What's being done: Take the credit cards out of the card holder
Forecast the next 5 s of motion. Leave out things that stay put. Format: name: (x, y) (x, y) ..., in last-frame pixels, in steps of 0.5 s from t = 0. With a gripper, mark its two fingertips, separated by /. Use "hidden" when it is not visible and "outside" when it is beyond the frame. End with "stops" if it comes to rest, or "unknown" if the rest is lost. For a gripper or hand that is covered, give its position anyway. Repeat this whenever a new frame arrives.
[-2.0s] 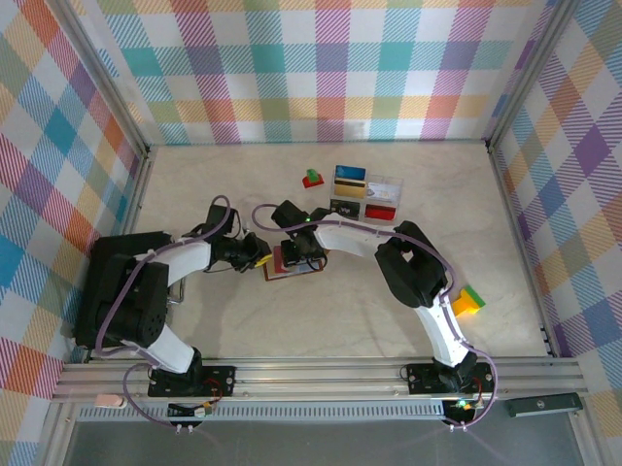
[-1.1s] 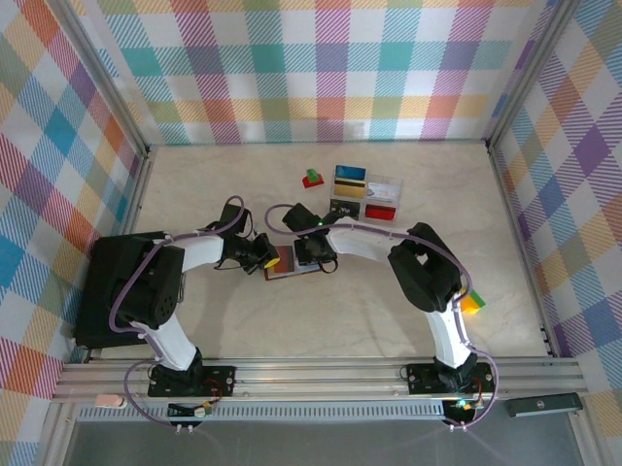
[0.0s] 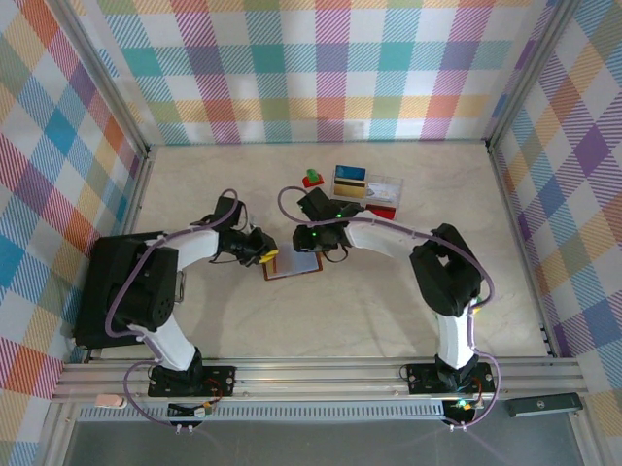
red credit card: (272, 261) (273, 259) hidden (281, 257) (284, 257) stops
robot's left gripper: (273, 254)/(276, 251) (239, 256)/(243, 249) (237, 258)/(242, 251) (237, 258)/(242, 251) (238, 257)/(243, 250) (254, 259)/(260, 252) (270, 254)/(274, 250) (275, 251)/(277, 248) (275, 254)/(276, 252) stops
robot's right gripper: (298, 246)/(309, 245) (274, 265)/(286, 259) (278, 266)/(288, 261) (281, 264)/(286, 262) (290, 260)/(296, 259) (316, 253)/(324, 252) (299, 243)/(304, 243) (300, 250)/(303, 251) (296, 252)/(299, 253) stops

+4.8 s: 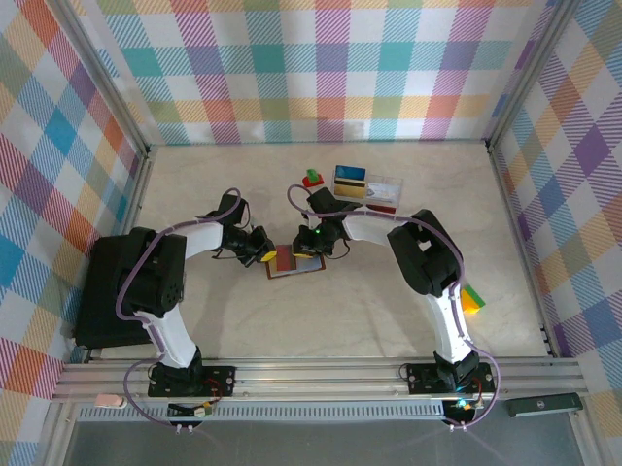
red credit card: (287, 257) (287, 257) (287, 257) (286, 258) (284, 260) (286, 260) (288, 258) (286, 259) (286, 259) (289, 258) (311, 231)
robot's left gripper: (274, 255)/(275, 254) (274, 255)/(275, 254) (274, 255)/(275, 254) (274, 255)/(275, 255) (272, 253)/(274, 252) (273, 260)/(274, 259) (272, 260)/(274, 259) (276, 257)/(278, 256) (276, 259)/(277, 259) (275, 260)/(278, 257) (266, 248)/(275, 241)
robot's right gripper: (294, 254)/(296, 255) (297, 251)/(299, 252) (295, 253)/(298, 253) (293, 256)/(296, 257) (293, 258)/(294, 258) (294, 257)/(294, 257) (298, 255)/(298, 255) (295, 255)/(295, 255) (291, 255)/(294, 256) (297, 253)/(297, 253) (314, 229)/(314, 229)

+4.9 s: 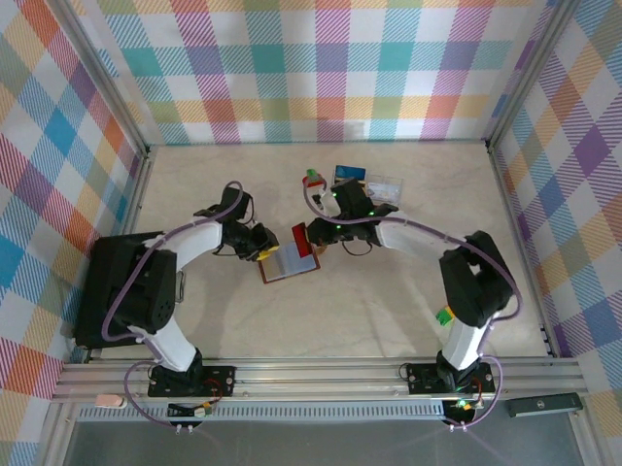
red credit card: (302, 240) (346, 194) (362, 191) (371, 197) (380, 204) (381, 205) (380, 208) stops
robot's left gripper: (270, 253)/(276, 248) (225, 238)/(250, 221) (211, 236)/(241, 221) (215, 234)/(245, 220) (218, 238)/(247, 222) (218, 239)/(247, 223) (218, 241)/(247, 225) (216, 243)/(245, 227) (204, 247)/(233, 228) (194, 259)/(220, 237) (194, 259)/(219, 237)
robot's right gripper: (309, 235)/(309, 235) (352, 189)/(352, 189) (369, 184)/(370, 184) (374, 196)/(374, 196) (379, 204)/(379, 204) (381, 203)/(381, 203) (381, 204)/(381, 200) (374, 200)/(376, 192) (335, 208)/(348, 195) (303, 240)/(325, 232) (268, 263)/(284, 253)

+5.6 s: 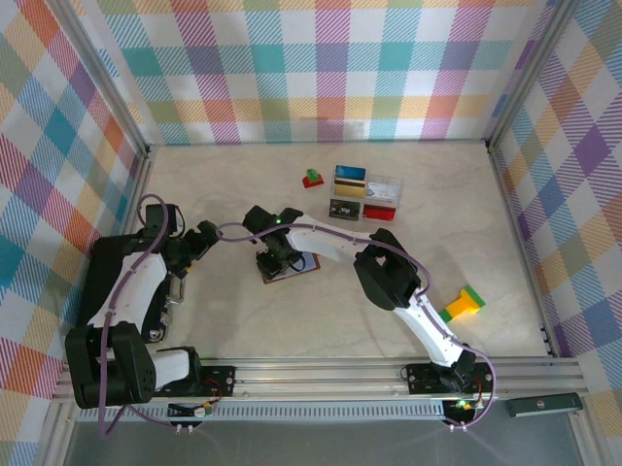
robot's left gripper: (192, 262)/(215, 237) (201, 261)/(219, 239) (236, 256)/(245, 246) (263, 264)/(269, 259) (266, 262)/(269, 259) (267, 258)/(271, 255) (272, 260)/(274, 259) stops
robot's right gripper: (271, 274)/(283, 265) (275, 270)/(281, 266) (287, 262)/(293, 260) (310, 251)/(318, 250) (293, 249)/(301, 249) (304, 261)/(311, 262) (294, 251)/(298, 252) (294, 257)/(296, 257) stops

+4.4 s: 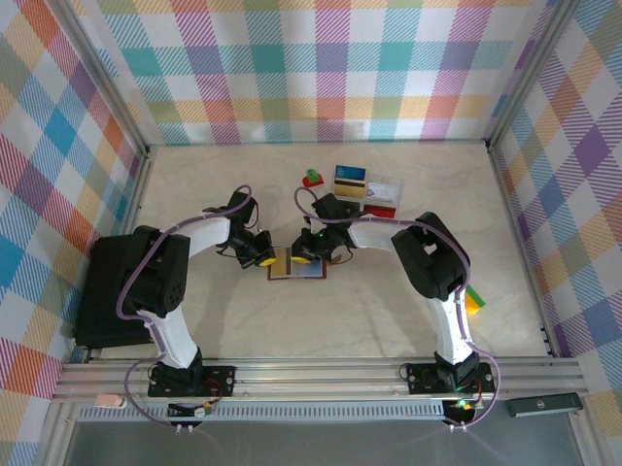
gold credit card with black stripe: (281, 261) (281, 262) (281, 262) (281, 261) (281, 261) (285, 261) (290, 261) (288, 262) (299, 260) (308, 242) (311, 213)
robot's left gripper: (273, 262)/(273, 261) (273, 261)/(273, 261) (273, 261)/(273, 261) (273, 261)/(273, 261) (273, 261)/(273, 261) (268, 262)/(272, 260) (270, 255)/(273, 253) (279, 261)/(280, 261) (278, 261)/(280, 260) (274, 256)/(281, 252) (278, 216)/(295, 201)
robot's right gripper: (292, 258)/(294, 259) (292, 260)/(294, 261) (291, 259)/(293, 260) (291, 258)/(294, 259) (291, 258)/(293, 259) (295, 259)/(295, 259) (302, 259)/(302, 259) (297, 260)/(300, 262) (302, 259)/(302, 259) (319, 247)/(319, 247) (328, 202)/(328, 202)

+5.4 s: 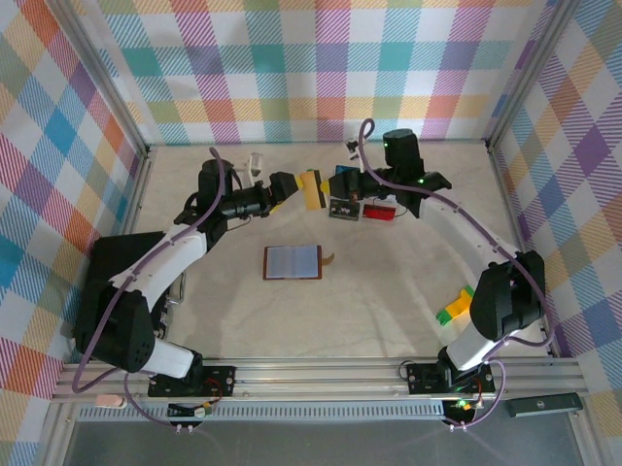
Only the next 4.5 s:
gold credit card with black stripe: (313, 189) (315, 177) (314, 175) (311, 171) (320, 170) (341, 164) (349, 174) (350, 179) (350, 182) (350, 185)
robot's left gripper: (287, 197)/(302, 185) (308, 170)/(310, 165) (311, 159)/(311, 159) (307, 157)/(307, 157) (290, 175)/(298, 164) (236, 203)/(262, 185) (226, 206)/(254, 190) (228, 207)/(256, 191) stops
robot's right gripper: (323, 187)/(323, 187) (324, 175)/(324, 175) (321, 176)/(324, 178) (320, 177)/(321, 179) (327, 180)/(327, 180) (352, 164)/(352, 164) (358, 174)/(358, 174) (360, 177)/(360, 177) (361, 180)/(361, 180) (357, 183)/(357, 183)

